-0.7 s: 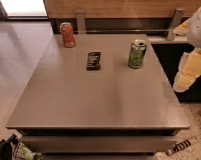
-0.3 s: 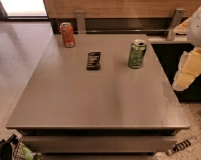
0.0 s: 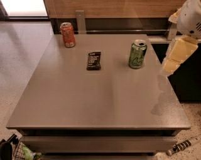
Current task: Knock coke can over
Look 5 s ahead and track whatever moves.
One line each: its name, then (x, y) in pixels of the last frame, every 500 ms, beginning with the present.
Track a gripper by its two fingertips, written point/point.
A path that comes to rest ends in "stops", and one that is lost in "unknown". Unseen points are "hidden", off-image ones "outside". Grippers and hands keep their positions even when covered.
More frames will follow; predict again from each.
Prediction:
robot gripper: (163, 73)/(169, 20) (138, 66)/(158, 21) (112, 56)/(140, 21) (102, 30)/(132, 7) (99, 21)/(129, 2) (88, 26)/(117, 5) (78, 31)/(108, 11) (71, 36)/(101, 17) (65, 38)/(95, 21) (62, 37)/(90, 21) (59, 38)/(86, 23)

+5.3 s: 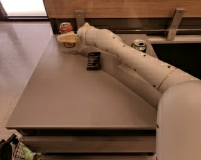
red coke can: (68, 35) (68, 35) (67, 35) (66, 35) (67, 33) (68, 31) (70, 32) (72, 36) (73, 40) (70, 43) (69, 44)
robot gripper: (58, 38)/(85, 24) (57, 36)/(77, 26) (58, 33)/(70, 29) (58, 33)/(68, 29) (58, 32)/(67, 27) (58, 31)/(67, 26) (60, 33)/(68, 28) (63, 38)/(70, 31) (63, 43)/(70, 36) (61, 47)/(68, 40) (60, 48)/(67, 41)

